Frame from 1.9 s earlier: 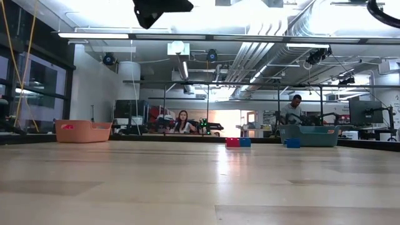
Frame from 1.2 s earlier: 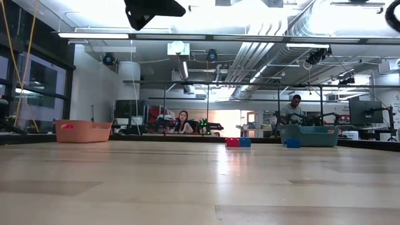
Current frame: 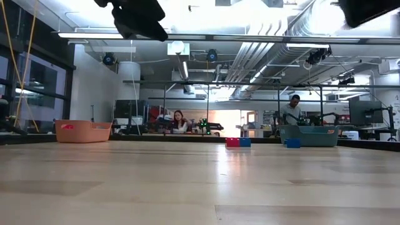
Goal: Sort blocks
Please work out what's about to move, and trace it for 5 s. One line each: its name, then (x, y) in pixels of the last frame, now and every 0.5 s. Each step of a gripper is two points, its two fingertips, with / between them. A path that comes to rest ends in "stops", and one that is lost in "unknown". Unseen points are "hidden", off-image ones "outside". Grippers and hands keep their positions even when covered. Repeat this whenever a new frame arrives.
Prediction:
robot's left gripper: (167, 39)/(164, 21) (169, 40)/(168, 22) (171, 42)/(172, 26) (171, 42)/(171, 25) (172, 41)/(172, 24) outside outside outside outside outside (180, 37)/(179, 36)
robot's right gripper: outside outside outside outside outside outside outside outside outside outside (282, 13)/(286, 26)

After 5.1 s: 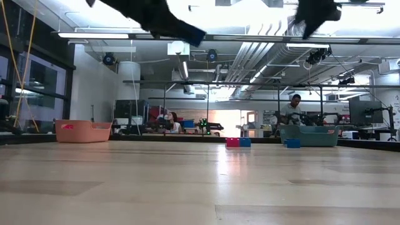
teal basket: (309, 136) (309, 136) (309, 136) (309, 136) (302, 136) (285, 136) stops
blue block: (192, 34) (224, 55) (257, 76) (236, 35) (258, 4) (259, 8) (254, 37) (265, 90) hidden hidden hidden
robot's left gripper: (190, 37)/(190, 35) (256, 55)/(257, 54) (254, 73)/(255, 73) (236, 35)/(236, 34) (256, 4)/(256, 2) (256, 4)/(257, 2) (251, 34)/(251, 33) (263, 90)/(266, 91) (253, 79)/(257, 80) (208, 29)/(210, 21) (193, 15)/(195, 5)
robot's right gripper: (300, 32)/(304, 40) (292, 53)/(299, 63) (301, 61)/(308, 64) (298, 118)/(298, 118) (283, 129)/(283, 129) (266, 116)/(266, 116) (294, 54)/(294, 54) (289, 46)/(289, 46) (282, 54)/(282, 54) (297, 95)/(303, 97) (294, 125)/(311, 128)

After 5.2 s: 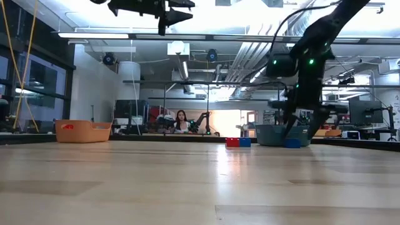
blue block: (292, 143) (292, 135) (285, 114) hidden hidden hidden hidden hidden hidden hidden hidden
blue block: (245, 142) (245, 142) (245, 142) (245, 142) (245, 142) (245, 142) (245, 142) (241, 101) (274, 109) hidden hidden
robot's left gripper: (193, 14)/(195, 5) (192, 19)/(194, 10) (190, 4)/outside (190, 6)/outside (190, 7)/outside (190, 6)/outside (190, 6)/outside (190, 7)/outside (190, 9)/outside (191, 15)/(193, 6) (216, 100)/(225, 94)
robot's right gripper: (292, 138)/(308, 140) (294, 149)/(301, 149) (279, 95)/(279, 95) (274, 109)/(279, 111) (244, 78)/(252, 86) (247, 128)/(246, 128) (242, 143)/(241, 142) (242, 103)/(242, 104) (276, 109)/(276, 109) (275, 104)/(283, 107) (278, 66)/(287, 72)

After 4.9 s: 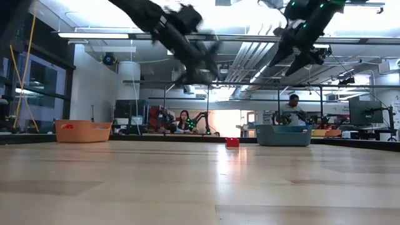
red block: (233, 142) (233, 142) (233, 142) (233, 142) (233, 142) (207, 143) (181, 143) (179, 143) (174, 143) (168, 143) (163, 142)
robot's left gripper: (214, 84)/(222, 78) (226, 128)/(235, 123) (235, 125)/(242, 122) (246, 121)/(246, 121) (238, 135)/(238, 135) (211, 138)/(211, 138) (185, 95)/(185, 95) (181, 105)/(181, 105) (207, 127)/(207, 127) (190, 142)/(190, 142) (146, 129)/(146, 129)
robot's right gripper: (276, 70)/(286, 76) (279, 64)/(288, 71) (275, 62)/(284, 69) (275, 62)/(284, 69) (274, 62)/(283, 69) (273, 60)/(281, 67) (269, 57)/(277, 65) (269, 57)/(277, 65) (266, 61)/(274, 68) (263, 65)/(272, 72) (262, 64)/(271, 71)

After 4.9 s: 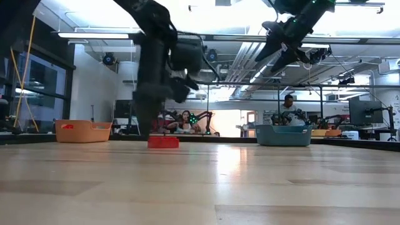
red block: (163, 142) (163, 142) (163, 142) (161, 140) (152, 125) (142, 111) (106, 101) (101, 120) (101, 126) stops
robot's left gripper: (147, 139)/(147, 139) (142, 97)/(142, 97) (171, 97)/(173, 94) (170, 113)/(177, 108) (163, 145)/(168, 148) (149, 128)/(152, 128) (99, 97)/(104, 98) (85, 97)/(101, 102) (163, 91)/(177, 82) (198, 104)/(206, 86) (196, 99)/(204, 83)
robot's right gripper: (262, 64)/(271, 71) (262, 63)/(270, 71) (262, 63)/(270, 71) (262, 63)/(270, 71) (261, 63)/(270, 71) (262, 63)/(270, 71) (261, 63)/(270, 71) (261, 63)/(270, 71) (283, 65)/(291, 75) outside outside

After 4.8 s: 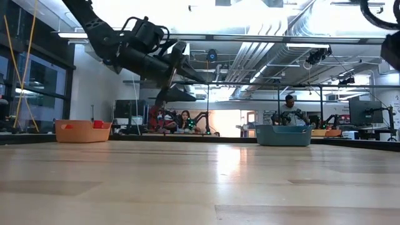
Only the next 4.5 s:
red block: hidden hidden hidden (261, 148) (261, 148) (258, 148) (237, 145) (173, 133) (102, 117) hidden
robot's left gripper: (197, 99)/(206, 82) (196, 99)/(205, 82) (201, 92)/(205, 69) (213, 77)/(212, 58) (253, 74)/(246, 68) (277, 146)/(268, 147) (261, 162)/(258, 163) (194, 126)/(193, 124) (106, 113)/(111, 114) (81, 110)/(96, 114)
robot's right gripper: outside outside (292, 133)/(292, 133) (263, 84)/(263, 84) (302, 53)/(302, 53) (298, 48)/(298, 48) (296, 48)/(296, 48) (282, 49)/(282, 49) (270, 50)/(270, 50) (269, 48)/(269, 48)

